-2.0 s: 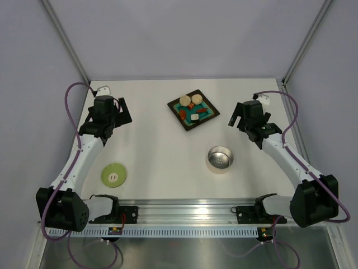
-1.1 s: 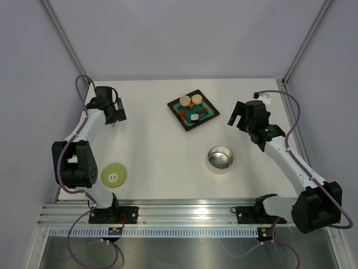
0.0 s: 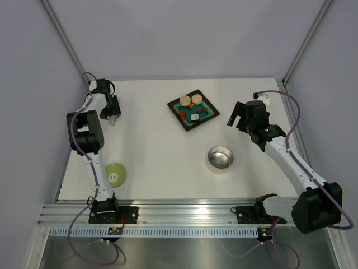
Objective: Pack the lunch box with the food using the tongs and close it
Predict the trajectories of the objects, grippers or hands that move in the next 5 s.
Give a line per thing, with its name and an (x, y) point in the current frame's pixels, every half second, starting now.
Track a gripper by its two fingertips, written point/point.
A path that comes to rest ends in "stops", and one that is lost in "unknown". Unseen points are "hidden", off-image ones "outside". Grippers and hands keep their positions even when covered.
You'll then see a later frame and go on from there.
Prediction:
metal tongs with pink tips: (113, 112) (114, 111) (116, 110) (136, 117) (150, 134) (155, 141) (156, 140) (156, 140) (157, 140) (160, 132) (165, 127)
robot's left gripper: (108, 119)/(117, 117) (112, 120)/(121, 117) (114, 118)/(120, 116) (130, 122)/(133, 121) (148, 141)/(153, 140) (148, 144)/(161, 143) (151, 142)/(160, 141) (151, 142)/(163, 141) (155, 142)/(160, 142) (156, 137)/(159, 138) (164, 129)/(167, 129)
robot's right gripper: (231, 119)/(249, 125) (231, 120)/(249, 126) (233, 119)/(250, 126) (234, 119)/(252, 126) (237, 121)/(255, 128) stops

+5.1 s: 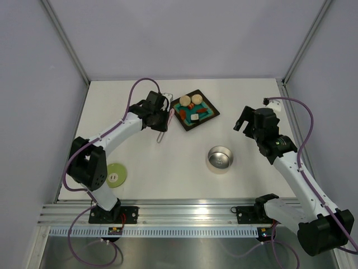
metal tongs with pink tips: (166, 126) (166, 127) (166, 129) (165, 135) (164, 139) (164, 142) (164, 142) (164, 142) (163, 142) (162, 142) (165, 129)
robot's left gripper: (164, 129)/(167, 130) (163, 130)/(167, 131) (163, 131)/(167, 133) (160, 137)/(166, 139) (159, 140)/(166, 142) (156, 145)/(166, 147) (155, 146)/(166, 148) (155, 144)/(167, 145) (156, 145)/(166, 145) (160, 146)/(163, 146) (162, 132)/(165, 133)

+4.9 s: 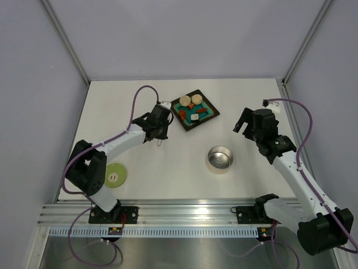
metal tongs with pink tips: (164, 130) (171, 121) (174, 118) (177, 118) stops
robot's left gripper: (162, 134)/(164, 135) (170, 122)/(173, 123) (172, 122)/(175, 123) (173, 123)/(177, 124) (173, 125)/(179, 126) stops

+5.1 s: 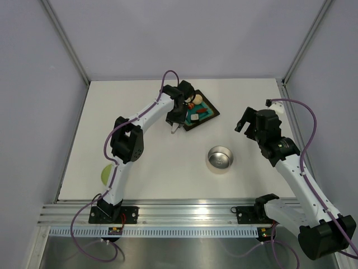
metal tongs with pink tips: (180, 119) (181, 121) (183, 119) (183, 119) (184, 117) (184, 115) (184, 115) (185, 115) (186, 115) (185, 117) (183, 120)
round steel lunch box: (220, 159) (220, 159) (220, 159) (220, 159) (220, 159) (220, 159) (220, 159) (220, 159) (215, 155) (203, 144) (201, 142)
robot's left gripper: (173, 125)/(179, 127) (175, 127)/(181, 128) (177, 126)/(183, 127) (178, 126)/(182, 127) (179, 121)/(183, 122) (179, 122)/(184, 122) (179, 119)/(183, 120) (180, 119)/(184, 120) (181, 119)/(186, 120) (180, 122)/(184, 123) (177, 124)/(182, 125)
robot's right gripper: (239, 123)/(257, 131) (239, 123)/(257, 131) (240, 123)/(258, 130) (240, 123)/(258, 130) (240, 123)/(258, 130) (238, 125)/(256, 132) (244, 157)/(245, 158) (238, 171)/(238, 171) (226, 166)/(226, 166) (217, 143)/(217, 143) (219, 146)/(219, 146)

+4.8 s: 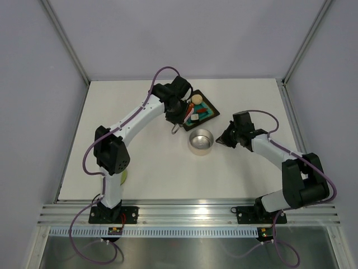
metal tongs with pink tips: (183, 120) (184, 119) (184, 123) (187, 134) (189, 141) (191, 146) (193, 146) (193, 147) (193, 146) (195, 141) (190, 127)
red-orange oblong food piece: (190, 109) (190, 109) (190, 113) (195, 126) (199, 134) (200, 138) (201, 138) (199, 140) stops
robot's left gripper: (178, 124)/(182, 125) (178, 123)/(182, 124) (179, 125)/(183, 126) (180, 137)/(184, 139) (186, 144)/(189, 146) (186, 149)/(190, 151) (187, 149)/(191, 151) (187, 149)/(192, 152) (187, 149)/(191, 152) (190, 143)/(194, 145) (185, 131)/(188, 133)
robot's right gripper: (217, 141)/(217, 141) (207, 161)/(207, 161) (201, 152)/(201, 152) (232, 141)/(232, 141) (237, 146)/(238, 146) stops

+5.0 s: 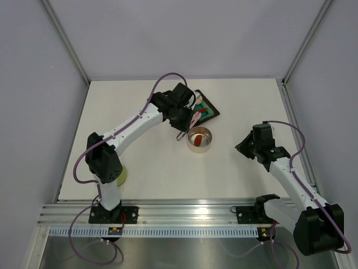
metal tongs with pink tips: (189, 126) (184, 124) (166, 132) (156, 143) (157, 143) (158, 143) (159, 142) (162, 142) (165, 141) (169, 140) (170, 140)
robot's left gripper: (184, 130)/(187, 131) (180, 127)/(183, 128) (160, 138)/(163, 138) (155, 148)/(158, 147) (156, 148)/(159, 148) (156, 147)/(161, 147) (158, 147)/(162, 147) (158, 145)/(159, 145) (174, 125)/(175, 125) (168, 145)/(168, 145) (170, 145)/(171, 145)
robot's right gripper: (236, 147)/(238, 148) (235, 148)/(237, 149) (235, 148)/(237, 149) (234, 148)/(236, 149) (234, 148)/(236, 149) (234, 147)/(237, 149) (234, 147)/(237, 150) (234, 146)/(238, 149) (220, 133)/(224, 135) (217, 132)/(221, 133) (209, 134)/(217, 135)

